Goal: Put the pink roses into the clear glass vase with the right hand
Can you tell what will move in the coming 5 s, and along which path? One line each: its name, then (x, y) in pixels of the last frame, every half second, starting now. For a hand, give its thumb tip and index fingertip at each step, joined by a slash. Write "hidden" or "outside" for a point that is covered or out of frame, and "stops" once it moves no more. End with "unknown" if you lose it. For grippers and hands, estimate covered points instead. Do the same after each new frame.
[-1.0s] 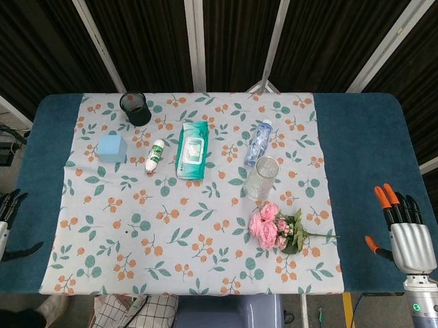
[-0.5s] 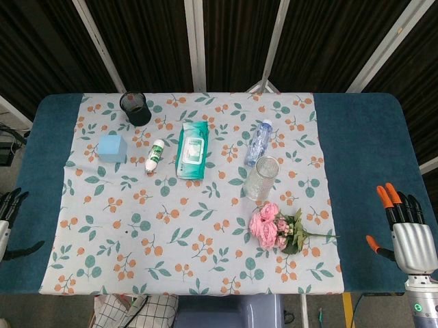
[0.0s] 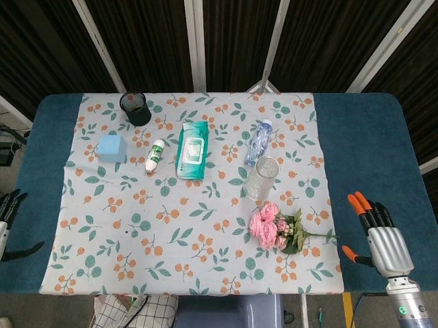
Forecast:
pink rose bouquet: (282, 230) (282, 230) (282, 230) (281, 230) (279, 233) (294, 195) (344, 146) (342, 121) (306, 108) (291, 104) (281, 115)
right robot hand: (343, 246)/(349, 195) (303, 248)/(300, 198) (282, 248)/(277, 204) (278, 245)/(273, 209) (272, 241)/(270, 216) (290, 202)/(298, 180) (337, 157)/(357, 134) (333, 132)/(357, 116) (298, 117)/(320, 104) (283, 110)/(303, 100) (274, 120)/(293, 108)

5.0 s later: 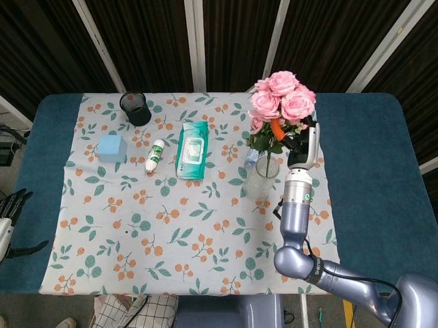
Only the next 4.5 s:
pink rose bouquet: (281, 115) (293, 128) (294, 139) (282, 149) (275, 146) (277, 148) (280, 152) (284, 158) (287, 160) (287, 160)
right robot hand: (274, 120)/(293, 108) (287, 135)/(307, 123) (289, 147)/(309, 133) (277, 156)/(297, 140) (270, 152)/(290, 135) (270, 155)/(294, 129) (268, 162)/(302, 124) (271, 173)/(306, 137) (296, 202)/(322, 156) (337, 225)/(352, 175)

